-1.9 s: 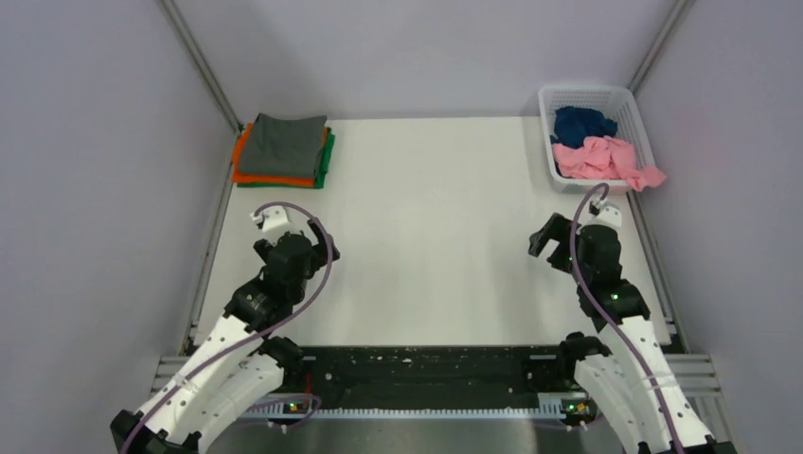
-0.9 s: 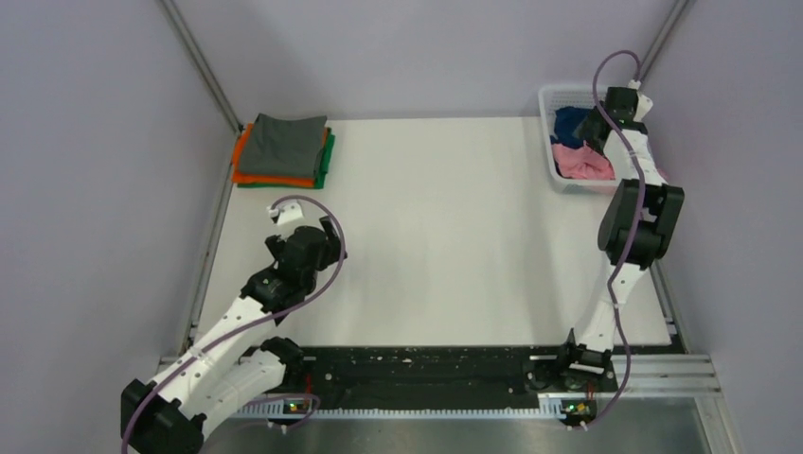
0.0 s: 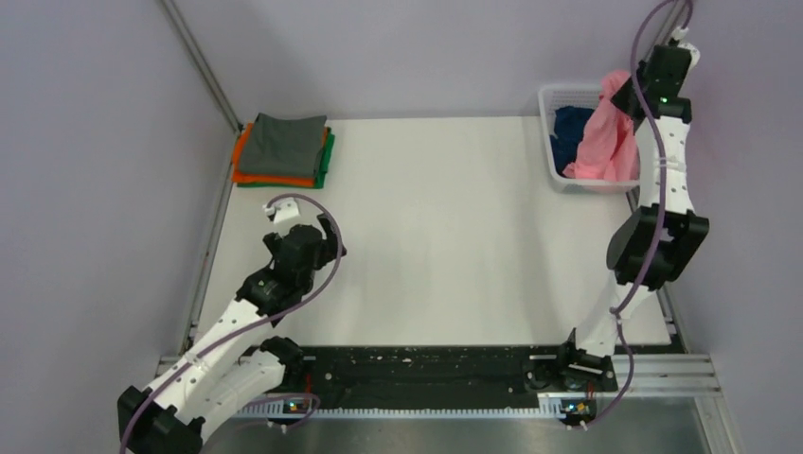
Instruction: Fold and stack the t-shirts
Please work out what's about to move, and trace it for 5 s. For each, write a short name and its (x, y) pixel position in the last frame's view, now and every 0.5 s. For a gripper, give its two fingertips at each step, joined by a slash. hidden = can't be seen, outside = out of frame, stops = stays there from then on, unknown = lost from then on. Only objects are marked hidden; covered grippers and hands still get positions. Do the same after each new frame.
pink t-shirt: (609, 138) (487, 122) (421, 261) (423, 266) (426, 267) (429, 267) (423, 261) (425, 245) (461, 214) (458, 241) (450, 254)
robot's left gripper: (301, 248)/(336, 235) (308, 247)/(341, 234) (304, 264)/(336, 249) (338, 284)/(369, 273) (345, 310)/(373, 301) (363, 303)/(363, 303) (354, 270)/(354, 270) (338, 251)/(338, 251) (297, 219)/(297, 219) (275, 179)/(275, 179) (320, 165)/(320, 165)
robot's right gripper: (616, 98)/(617, 99) (468, 67)/(469, 66) (490, 192)/(517, 194) (513, 221)/(551, 230) (512, 236)/(549, 245) (509, 241)/(539, 248) (495, 235)/(508, 237) (513, 198)/(514, 198) (624, 136)/(625, 136) (653, 138)/(654, 138) (520, 172)/(524, 173)

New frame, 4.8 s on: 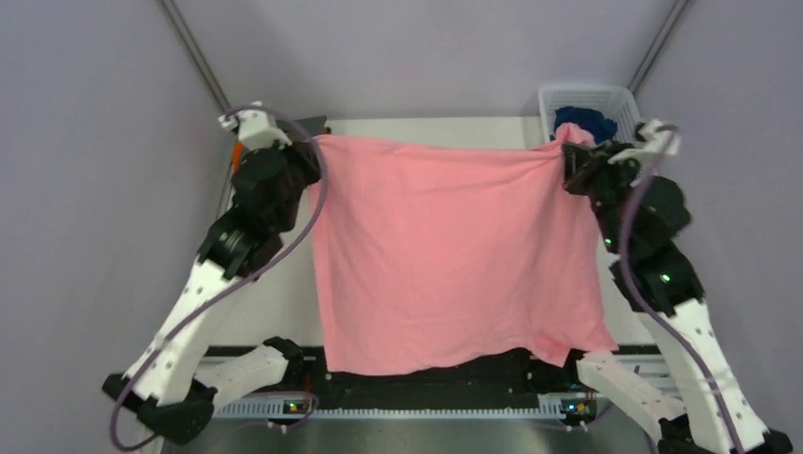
pink t-shirt: (454, 252) (444, 258) (437, 263) (440, 261) (442, 232) (442, 223) stops
robot's left gripper: (312, 143)/(312, 143) (318, 184)/(348, 174) (331, 222)/(362, 209) (343, 245)/(373, 233) (344, 197)/(371, 184) (339, 230)/(371, 217) (293, 301)/(322, 280) (304, 280)/(323, 265) (316, 273)/(324, 267) (321, 268)/(321, 268) (315, 273)/(315, 273)
robot's right gripper: (566, 141)/(567, 141) (485, 182)/(517, 186) (485, 207)/(519, 212) (483, 237)/(515, 247) (478, 192)/(508, 203) (501, 200)/(533, 213) (517, 232)/(548, 247) (515, 240)/(547, 254) (515, 242)/(546, 256) (512, 253)/(545, 267) (503, 298)/(530, 306)

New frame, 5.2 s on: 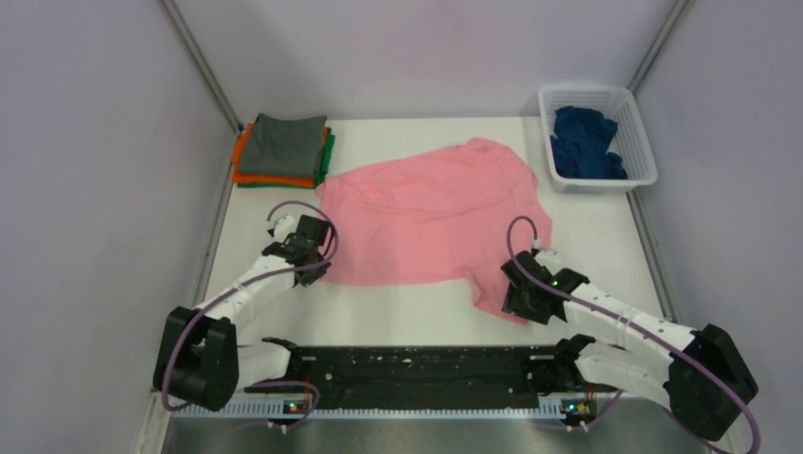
pink t-shirt: (442, 225) (440, 221) (439, 202) (461, 203) (459, 255) (433, 278) (435, 272) (435, 279) (435, 288) stops
robot's left gripper: (315, 273)/(315, 273) (318, 270)/(318, 270) (307, 190)/(307, 190) (238, 153)/(238, 153) (252, 147)/(252, 147) (321, 188)/(321, 188) (332, 182)/(332, 182) (324, 197)/(324, 197) (322, 217)/(322, 217) (295, 238)/(324, 221) (332, 226)/(358, 209)
robot's right gripper: (509, 308)/(528, 314) (514, 301)/(515, 302) (532, 187)/(533, 187) (661, 102)/(661, 102) (666, 96)/(666, 96) (532, 159)/(533, 160) (500, 170)/(500, 170) (523, 187)/(524, 188) (535, 247)/(538, 249) (519, 267)/(553, 285) (499, 242)/(531, 256)

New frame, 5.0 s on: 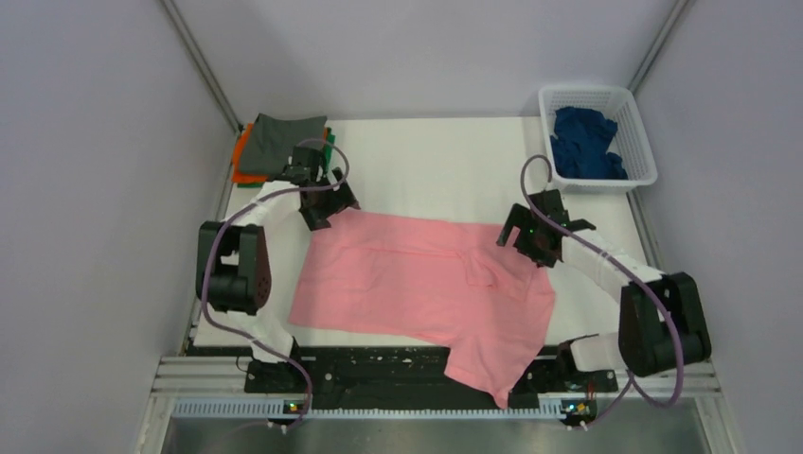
pink t-shirt: (435, 288) (439, 266) (440, 247) (440, 247) (440, 247) (440, 247) (440, 247) (440, 247) (438, 245) (432, 237) (430, 226)
robot's left gripper: (330, 225)/(357, 207) (336, 211)/(361, 193) (332, 199)/(357, 181) (307, 254)/(337, 234) (291, 300)/(309, 280) (305, 292)/(311, 285) (311, 284)/(311, 284) (308, 286)/(308, 286) (309, 287)/(309, 287) (314, 263)/(314, 263) (309, 248)/(309, 248)
robot's right gripper: (500, 243)/(532, 257) (492, 206)/(522, 220) (495, 186)/(525, 199) (484, 229)/(519, 236) (495, 251)/(530, 260) (498, 259)/(534, 268) (497, 280)/(534, 285) (492, 330)/(520, 329) (510, 334)/(511, 334) (503, 265)/(503, 265) (503, 217)/(504, 217)

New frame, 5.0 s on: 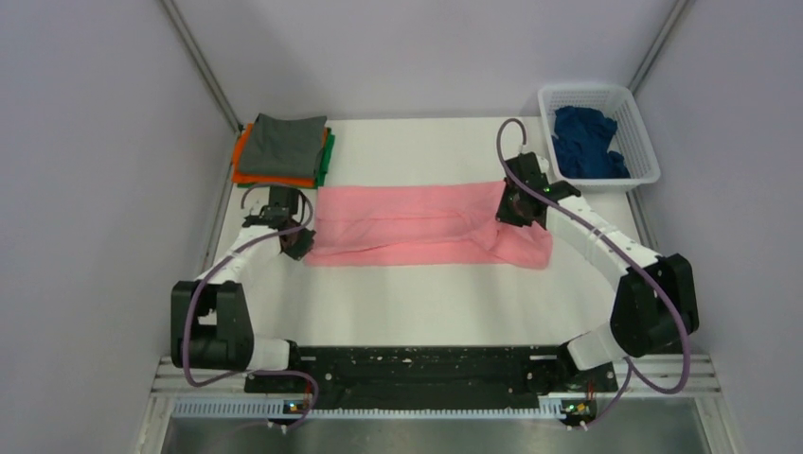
pink t-shirt: (430, 226) (430, 221) (430, 219) (430, 219) (430, 219) (430, 220) (430, 221) (429, 218) (438, 240) (440, 231) (440, 231)
robot's left gripper: (309, 248)/(309, 248) (315, 225)/(315, 225) (311, 224)/(311, 224) (312, 224)/(317, 218) (304, 218)/(327, 193) (311, 234)/(337, 211) (327, 221)/(354, 202) (363, 210)/(390, 196) (410, 293)/(438, 277) (411, 283)/(442, 269) (377, 317)/(398, 310)
robot's right gripper: (503, 218)/(504, 218) (507, 201)/(508, 202) (520, 207)/(521, 207) (511, 196)/(515, 197) (488, 199)/(519, 211) (459, 200)/(489, 210) (468, 192)/(498, 202) (482, 216)/(513, 229) (453, 157)/(480, 163) (447, 158)/(477, 161) (456, 296)/(488, 291)

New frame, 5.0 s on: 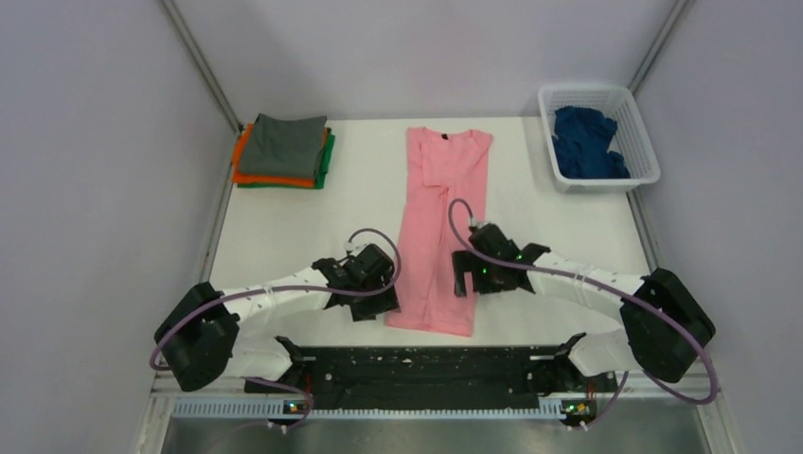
pink t-shirt: (440, 231) (441, 231) (442, 230) (445, 216) (443, 200) (444, 193) (444, 193) (444, 193) (444, 193) (444, 193) (439, 226)
robot's left gripper: (376, 316)/(398, 309) (397, 318)/(397, 318) (396, 323)/(396, 323) (416, 284)/(416, 284) (415, 224)/(415, 224) (414, 199)/(414, 199) (397, 184)/(422, 168) (377, 240)/(404, 226) (399, 249)/(406, 245) (406, 247)/(406, 247) (396, 287)/(396, 287)
robot's right gripper: (456, 290)/(488, 286) (450, 333)/(476, 327) (468, 326)/(469, 326) (467, 293)/(468, 293) (471, 235)/(471, 235) (474, 208)/(474, 208) (467, 183)/(491, 189) (471, 234)/(500, 242) (468, 249)/(492, 259) (474, 254)/(478, 256) (475, 286)/(476, 286)

